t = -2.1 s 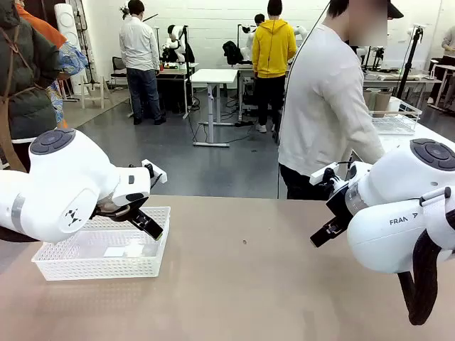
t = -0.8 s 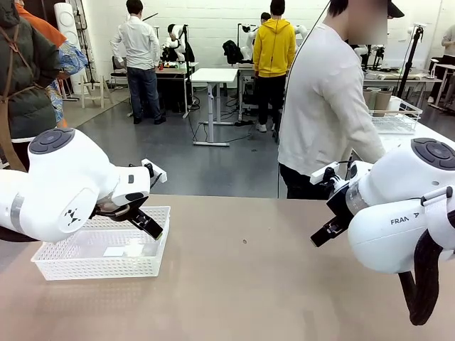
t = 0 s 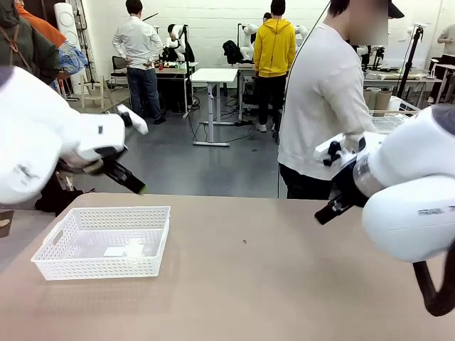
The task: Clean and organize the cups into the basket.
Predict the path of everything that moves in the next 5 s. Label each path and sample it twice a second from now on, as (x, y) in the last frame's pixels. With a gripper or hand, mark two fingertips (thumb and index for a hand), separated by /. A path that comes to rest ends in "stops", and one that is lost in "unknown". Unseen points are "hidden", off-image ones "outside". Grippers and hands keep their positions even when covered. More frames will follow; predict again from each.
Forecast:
blue cloth: hidden hidden hidden (399, 86) (397, 95) (398, 94) (400, 86) (395, 91) (390, 101) (386, 110) (387, 111)
hand on the left: outside outside outside (413, 74)/(408, 76) (398, 104)/(403, 100) (398, 102)/(404, 99) (404, 85)/(409, 80) (393, 82)/(392, 79) (384, 91)/(380, 89) (391, 95)/(394, 96) (394, 97)/(402, 100)
hand on the right: outside outside outside (400, 74)/(408, 74) outside outside (385, 74)/(391, 72) (380, 78)/(385, 78) (378, 84)/(385, 86) outside outside
robot's left gripper: (139, 188)/(116, 170) (87, 184)/(66, 158) (95, 182)/(74, 160) (57, 155)/(57, 166) (28, 154)/(19, 184) outside outside stops
robot's right gripper: (347, 199)/(321, 218) (398, 152)/(363, 188) (381, 165)/(349, 195) (411, 155)/(394, 154) outside outside outside outside stops

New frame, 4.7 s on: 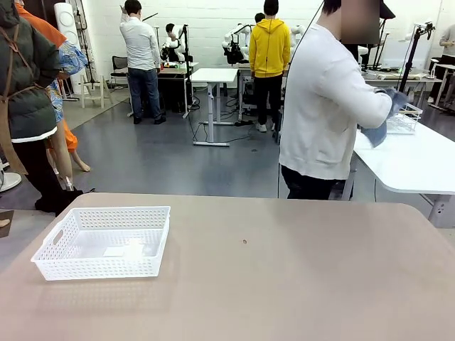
tall tan cup: hidden hidden hidden hidden hidden (399, 107) (399, 142) (387, 198) (372, 251) stops
blue cloth: (384, 114) (389, 109) (393, 104) (397, 117) (400, 130) (404, 143) (401, 151) (400, 156) (400, 156) (398, 152) (394, 144)
hand on the left: (396, 97)/(403, 99) (393, 98)/(401, 100) (390, 99)/(399, 102) (398, 114)/(405, 120) (405, 130)/(411, 138) (412, 146)/(417, 156) (402, 160)/(408, 171) (380, 197)/(383, 216) (357, 235)/(348, 266) (363, 214)/(348, 242) (376, 180)/(371, 199)
hand on the right: outside outside (398, 82)/(406, 80) (398, 86)/(402, 88) (397, 89)/(398, 96) (397, 92)/(395, 104) (406, 115)/(412, 117) (410, 133)/(421, 128) (408, 140)/(418, 135) (401, 135)/(410, 131) (388, 123)/(396, 119)

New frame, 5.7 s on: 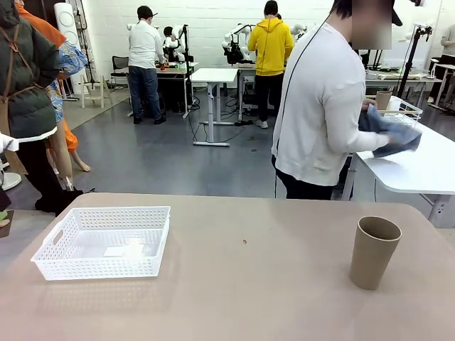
tall tan cup: (382, 104) (382, 104) hidden (389, 90) hidden hidden hidden hidden hidden (398, 110) (397, 106)
blue cloth: (388, 132) (390, 128) (399, 109) (402, 110) (399, 112) (395, 114) (390, 117) (382, 118) (388, 120) (392, 126) (392, 125)
hand on the left: (395, 134)/(403, 137) (388, 127)/(395, 130) (397, 109)/(404, 109) (399, 109)/(406, 109) (399, 107)/(406, 109) (399, 106)/(406, 109) (397, 103)/(400, 105) (390, 96)/(387, 95) (392, 99)/(388, 97) (399, 106)/(404, 109) (397, 102)/(402, 105)
hand on the right: (370, 105)/(377, 104) (378, 99)/(385, 95) (375, 94)/(382, 93) (388, 87)/(387, 79) (388, 90)/(388, 83) (384, 95)/(388, 92) (382, 96)/(388, 95) (381, 91)/(389, 90) (385, 95)/(392, 95) (391, 102)/(401, 101) (386, 99)/(395, 98)
robot's left gripper: outside (5, 220)/outside (5, 224)/outside (33, 236)/outside (56, 247)/(23, 240) (57, 243)/(24, 238) stops
robot's right gripper: outside outside outside outside outside outside outside (424, 276)/(442, 301) (416, 257)/(428, 282) (391, 255)/(402, 278) (379, 255)/(391, 278)

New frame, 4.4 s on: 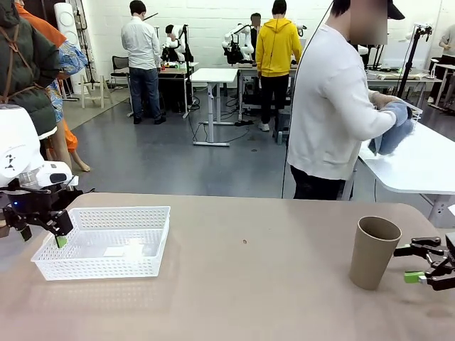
white perforated basket: (105, 242) (105, 242) (105, 242) (105, 242) (105, 242) (105, 242) (100, 243) (96, 242) (102, 244) (123, 247) (158, 252)
tall tan cup: (373, 253) (373, 253) (373, 253) (373, 253) (372, 253) (370, 252) (370, 252) (370, 252) (376, 240) (400, 207) (431, 172)
tall tan cup: (398, 111) (397, 106) hidden hidden hidden hidden (401, 87) (399, 97) (397, 99) (397, 100) (400, 102)
blue cloth: (392, 126) (392, 126) (390, 121) (386, 120) (382, 118) (393, 110) (395, 108) (394, 114) (392, 115) (389, 116) (389, 119)
hand on the left: (399, 107)/(404, 109) (398, 103)/(402, 107) (395, 97)/(398, 99) (392, 96)/(396, 98) (390, 95)/(394, 96) (393, 98)/(404, 94) (395, 95)/(409, 90) (396, 103)/(406, 106) (395, 105)/(406, 107) stops
hand on the right: (392, 102)/(402, 102) (387, 100)/(396, 99) (382, 94)/(390, 94) outside outside outside (390, 89)/(400, 80) (391, 92)/(400, 84) (389, 94)/(398, 86) (388, 95)/(398, 89) (391, 97)/(402, 91)
robot's left gripper: (59, 246)/(27, 240) (59, 246)/(26, 240) (59, 247)/(26, 242) (58, 247)/(26, 242) (57, 248)/(25, 242) (44, 253)/(37, 252) (40, 254)/(38, 254) (40, 253)/(38, 253) (41, 252)/(39, 251) (67, 256)/(65, 256) (101, 264)/(99, 263)
robot's right gripper: (396, 255)/(406, 278) (380, 255)/(391, 278) (375, 254)/(388, 278) (362, 254)/(375, 278) (354, 255)/(368, 279) (351, 260)/(357, 272) (352, 260)/(358, 272) (352, 256)/(363, 276) (354, 253)/(364, 272) (379, 211)/(387, 229) (412, 179)/(421, 195)

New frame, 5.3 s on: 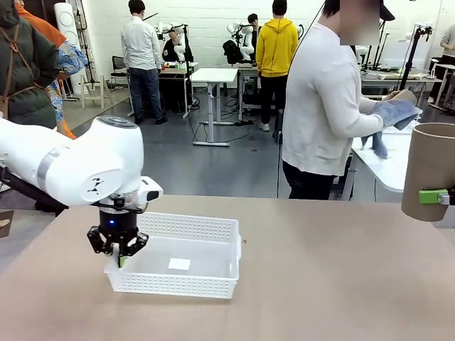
white perforated basket: (176, 254) (211, 257) (219, 255) (223, 255) stops
tall tan cup: (433, 171) (432, 172) (432, 172) (432, 172) (385, 155) (334, 158) (303, 180) (271, 202) (258, 217) (250, 230) (245, 241)
tall tan cup: (400, 103) (404, 100) (403, 104) (408, 96) hidden hidden hidden hidden hidden hidden hidden
blue cloth: (390, 121) (391, 119) (391, 121) (394, 113) (396, 103) (392, 107) (386, 120) (380, 132) (380, 130) (379, 127) (371, 135)
hand on the right: (391, 97)/(402, 91) (392, 97)/(402, 92) (397, 98)/(410, 95) outside outside outside outside outside outside outside outside
robot's left gripper: (120, 265)/(117, 264) (155, 267)/(153, 267) (169, 267)/(167, 266) stops
robot's right gripper: (409, 181)/(418, 196) (409, 181)/(417, 197) (408, 181)/(417, 197) (408, 181)/(417, 197) (376, 165)/(387, 183) (295, 190)/(303, 206) (272, 221)/(279, 237) (268, 220)/(276, 236) (262, 228)/(270, 244) (253, 243)/(260, 259) (247, 256)/(255, 270)

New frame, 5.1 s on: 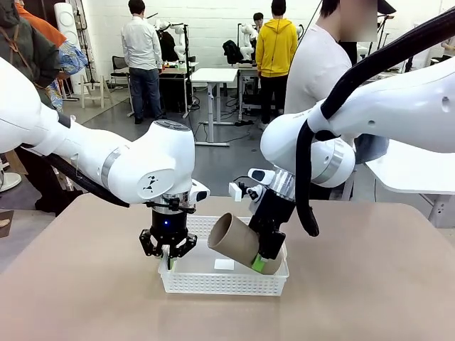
tall tan cup: (245, 244) (242, 248) (238, 264) stops
tall tan cup: hidden hidden hidden hidden (391, 112) (396, 140) (399, 180) (386, 242) (384, 254) stops
blue cloth: (370, 137) (385, 103) hidden (384, 136) (389, 148) (394, 152) (398, 153) stops
hand on the left: outside outside outside outside outside outside (395, 185)/(401, 199) (373, 233)/(374, 258) (382, 205)/(384, 222) (398, 162)/(402, 170) (408, 143)/(413, 150)
hand on the right: outside outside outside outside (387, 97)/(386, 104) (394, 115)/(400, 117) (400, 134)/(414, 130) (401, 140)/(414, 135) (386, 141)/(397, 137) (370, 141)/(380, 139) outside
robot's right gripper: (246, 257)/(254, 272) (245, 260)/(254, 276) (244, 259)/(253, 274) (255, 228)/(263, 245) (327, 182)/(339, 204) (412, 197)/(429, 223) outside outside stops

